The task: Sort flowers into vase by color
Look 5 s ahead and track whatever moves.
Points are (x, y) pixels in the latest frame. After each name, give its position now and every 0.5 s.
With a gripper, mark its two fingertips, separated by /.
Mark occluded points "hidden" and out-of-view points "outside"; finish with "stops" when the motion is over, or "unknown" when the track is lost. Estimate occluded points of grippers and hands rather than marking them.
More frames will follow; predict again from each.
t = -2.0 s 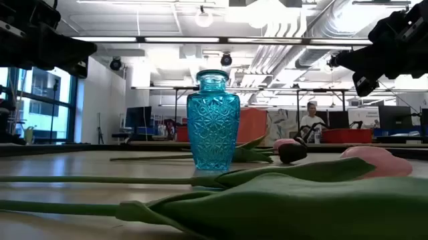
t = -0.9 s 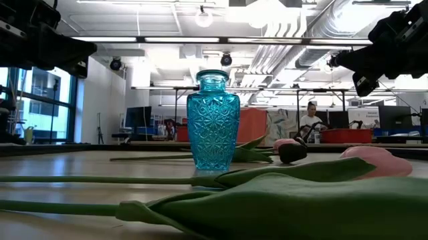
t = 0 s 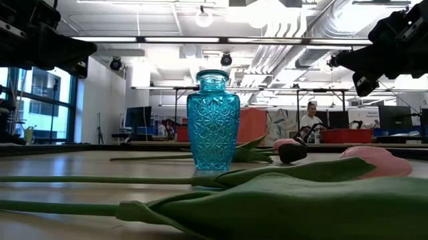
dark purple tulip: (235, 151) (235, 151) (235, 151) (235, 151) (235, 151) (235, 151) (235, 151) (235, 151) (235, 151) (235, 151) (237, 133)
robot's right gripper: (338, 61)/(338, 61) (338, 61)/(338, 61) (338, 61)/(338, 61) (338, 61)/(338, 61) (336, 54)/(336, 54) (323, 34)/(323, 34) (257, 103)/(257, 103) (226, 115)/(237, 120) (236, 127)/(242, 129) (240, 145)/(242, 144) (243, 154)/(244, 153)

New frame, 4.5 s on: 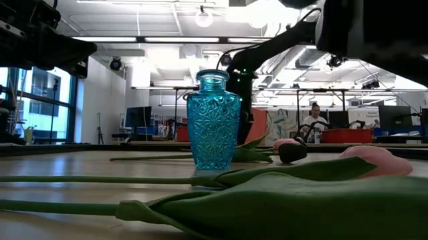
dark purple tulip: (235, 151) (237, 133) (238, 115) (231, 85) (233, 47) (247, 25) (260, 23) (285, 17) (260, 13) (230, 12) (220, 10)
robot's left gripper: (95, 49)/(95, 48) (95, 49)/(95, 49) (95, 49)/(95, 49) (95, 49)/(95, 49) (96, 48)/(96, 48) (110, 7)/(110, 7) outside (204, 10)/outside outside outside outside
robot's right gripper: (240, 145)/(242, 144) (243, 154)/(244, 153) (241, 131)/(241, 131) (225, 82)/(225, 82) (233, 48)/(233, 48) (241, 25)/(241, 25) (258, 20)/(258, 20) (284, 7)/(284, 7) outside outside outside

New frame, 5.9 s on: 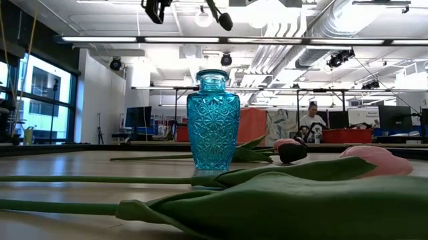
dark purple tulip: (211, 5) (205, 5) (171, 5) (177, 20) (205, 29) (215, 42) (221, 55) (229, 71) stops
robot's left gripper: outside outside (168, 5)/(168, 5) (181, 30)/(181, 30) (212, 26)/(212, 26) (218, 48)/(218, 48) (215, 64)/(217, 58) (178, 65)/(181, 55) (169, 62)/(172, 49) (175, 45)/(178, 28) (176, 41)/(178, 23)
robot's right gripper: outside outside outside outside outside outside outside outside/(293, 5) (295, 66)/(293, 79) (276, 117)/(273, 120) (279, 119)/(272, 122)

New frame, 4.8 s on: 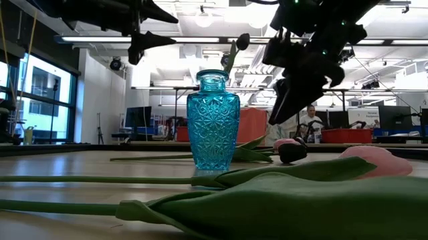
dark purple tulip: (224, 155) (224, 155) (224, 155) (231, 151) (253, 101) (264, 62) (264, 55) (239, 51) (225, 47) (212, 39) (200, 29)
pink tulip: (242, 148) (242, 148) (242, 148) (244, 147) (258, 139) (259, 144) (244, 159) stops
robot's left gripper: (176, 41)/(178, 23) (175, 44)/(177, 27) (174, 47)/(176, 30) (173, 49)/(176, 32) (173, 45)/(175, 28) (172, 46)/(175, 30) (172, 20)/(170, 5) (189, 12)/outside (201, 47)/(201, 34) (202, 56)/(203, 48) (195, 55)/(195, 55)
robot's right gripper: (277, 122)/(271, 123) (278, 138)/(271, 140) (277, 150)/(271, 150) (273, 163)/(271, 162) (325, 90)/(324, 91) (316, 52)/(316, 53) (318, 51)/(318, 51) (293, 48)/(292, 48) (273, 47)/(273, 47) (271, 46)/(271, 46) (270, 42)/(269, 44)

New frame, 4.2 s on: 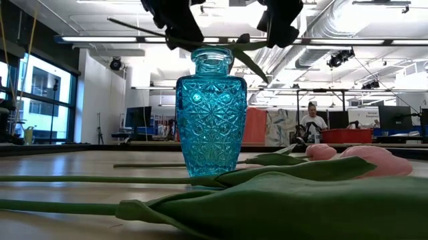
dark purple tulip: (219, 45) (208, 35) (196, 25) (184, 15) (200, 28) (209, 20) (210, 1) (210, 2) (210, 2) (214, 10) (217, 17)
robot's left gripper: (202, 54)/(201, 43) (203, 51)/(203, 50) (167, 67)/(167, 67) (177, 26)/(177, 26) (197, 37)/(197, 37) (216, 22)/(216, 22) outside outside outside (211, 30)/(209, 22) (161, 43)/(160, 38)
robot's right gripper: (272, 47)/(272, 47) (271, 46)/(271, 46) (271, 16)/(269, 22) outside outside outside outside outside outside outside (227, 18)/(227, 18)

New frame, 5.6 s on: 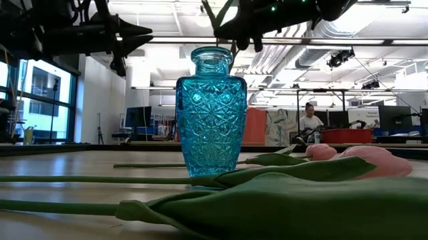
dark purple tulip: (217, 30) (210, 61) (201, 77) (196, 77) stops
robot's left gripper: (154, 36)/(153, 32) (154, 36)/(153, 32) (152, 32)/(151, 28) (143, 65)/(142, 61) (86, 10)/(83, 7) outside (139, 81)/(83, 61) (169, 192)/(107, 203) (145, 216)/(137, 220) outside outside
robot's right gripper: (215, 34)/(215, 34) (212, 43)/(215, 47) (250, 41)/(252, 56) (322, 33)/(322, 71) outside/(300, 38) outside/(382, 31) outside/(412, 10) outside/(402, 8) outside/(395, 8) outside/(381, 7) outside/(343, 12)

